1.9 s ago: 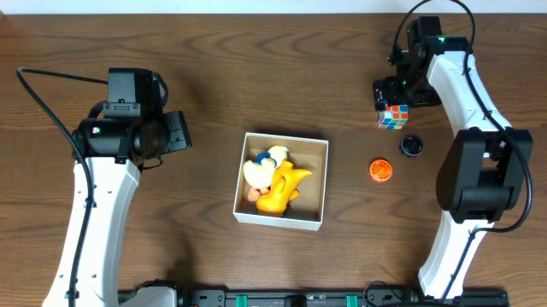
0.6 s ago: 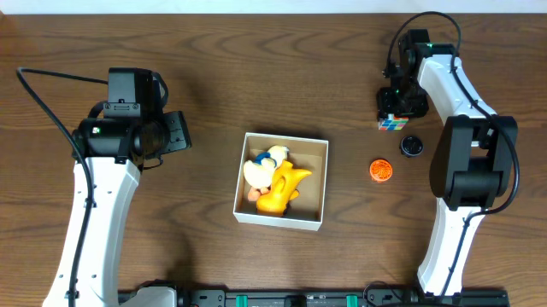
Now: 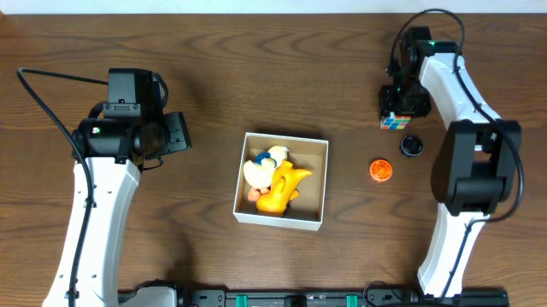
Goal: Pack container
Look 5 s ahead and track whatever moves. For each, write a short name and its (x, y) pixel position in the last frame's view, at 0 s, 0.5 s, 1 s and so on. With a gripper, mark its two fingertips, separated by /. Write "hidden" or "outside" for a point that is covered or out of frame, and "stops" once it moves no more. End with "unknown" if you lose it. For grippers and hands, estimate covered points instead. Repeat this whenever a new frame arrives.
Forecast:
multicolored puzzle cube: (395, 117) (349, 113) (309, 143) (311, 153) (312, 155) (321, 147) (342, 139) (338, 139) (337, 142) stops
white cardboard box: (281, 181) (281, 181) (281, 181) (281, 181) (281, 179) (291, 172) (310, 160) stops
yellow rubber toy: (281, 188) (281, 188) (281, 188) (281, 188) (282, 187) (292, 178) (310, 167) (313, 167) stops
plush duck: (263, 171) (263, 171) (263, 171) (263, 171) (263, 171) (273, 162) (292, 150) stops
robot's right gripper: (383, 114)/(404, 114) (331, 114)/(356, 113) (298, 138)/(323, 141) (298, 149)/(322, 152) (301, 155)/(324, 157) (309, 144)/(332, 146) (336, 134)/(359, 136) (325, 137)/(348, 139) (326, 144)/(348, 146) stops

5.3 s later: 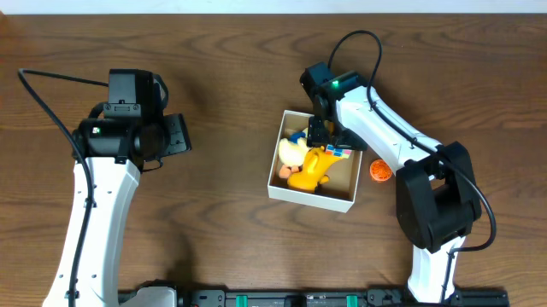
multicolored puzzle cube: (339, 146) (344, 149) (349, 149) (353, 149) (354, 149) (354, 149) (354, 149) (354, 150) (354, 153) (352, 150) (343, 138)
robot's right gripper: (321, 143)/(355, 146) (320, 141)/(360, 145) (333, 134)/(355, 137) (336, 133)/(351, 135) (345, 137)/(345, 137) (340, 118)/(340, 118) (330, 138)/(330, 138) (335, 145)/(335, 145) (335, 165)/(337, 164) (327, 144)/(331, 144) (317, 139)/(321, 138)

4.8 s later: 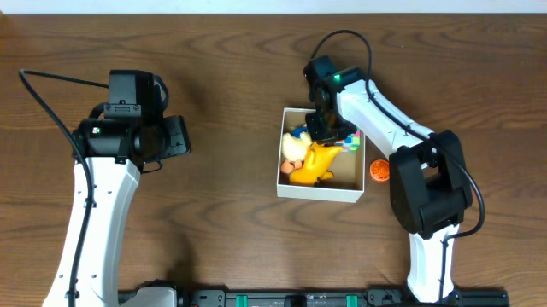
multicolored puzzle cube: (347, 139) (337, 136) (335, 141) (339, 135) (340, 131) stops
white cardboard box: (321, 154) (315, 158) (317, 166) (320, 158) (320, 152) stops
yellow rubber toy: (314, 165) (309, 168) (310, 177) (312, 168) (312, 162) stops
plush duck: (297, 148) (291, 153) (289, 164) (292, 153) (293, 147) stops
robot's right gripper: (321, 140)/(328, 138) (312, 143)/(316, 141) (304, 155)/(314, 149) (309, 141)/(324, 138) (309, 133)/(326, 132) (320, 109)/(341, 108) (365, 122)/(406, 134) (357, 141)/(394, 153) (372, 127)/(409, 142) (376, 150)/(411, 166) (366, 163)/(399, 178)

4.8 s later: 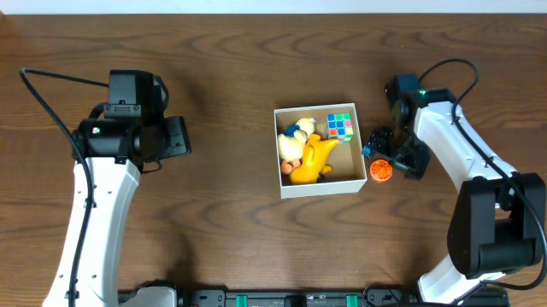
white cardboard box: (320, 151) (313, 151) (309, 151) stops
robot's right gripper: (371, 159)/(405, 175) (360, 166)/(392, 181) (363, 167)/(395, 181) (365, 167)/(396, 181) (368, 172)/(393, 184) (370, 174)/(390, 183) (372, 171)/(396, 181) (377, 171)/(395, 179) (378, 153)/(397, 161) (343, 120)/(364, 122) (313, 125)/(333, 121)

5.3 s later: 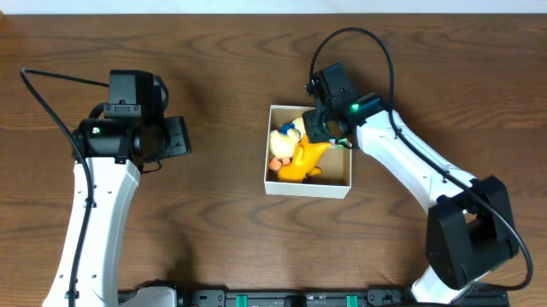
robot's right gripper: (307, 126)/(326, 122) (306, 130)/(324, 126) (303, 132)/(321, 127) (298, 126)/(330, 117) (314, 119)/(314, 119) (315, 122)/(315, 122) (311, 133)/(311, 133) (311, 134)/(311, 134) (321, 115)/(324, 114) (405, 118)/(447, 136) (413, 129)/(451, 150)

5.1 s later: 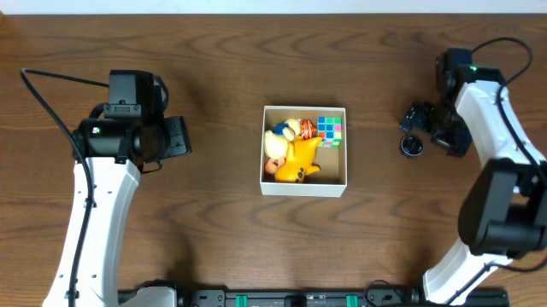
black round toy: (411, 146) (411, 146) (409, 146) (407, 146) (407, 146) (407, 132) (370, 125) (332, 148) (328, 152) (332, 161) (334, 164)
robot's right gripper: (409, 133)/(447, 152) (396, 137)/(432, 153) (393, 137)/(429, 152) (397, 140)/(418, 149) (398, 141)/(416, 149) (397, 123)/(417, 129) (339, 124)/(362, 122) (320, 146)/(341, 142) (315, 146)/(335, 142) (312, 145)/(340, 140) (312, 140)/(341, 135)

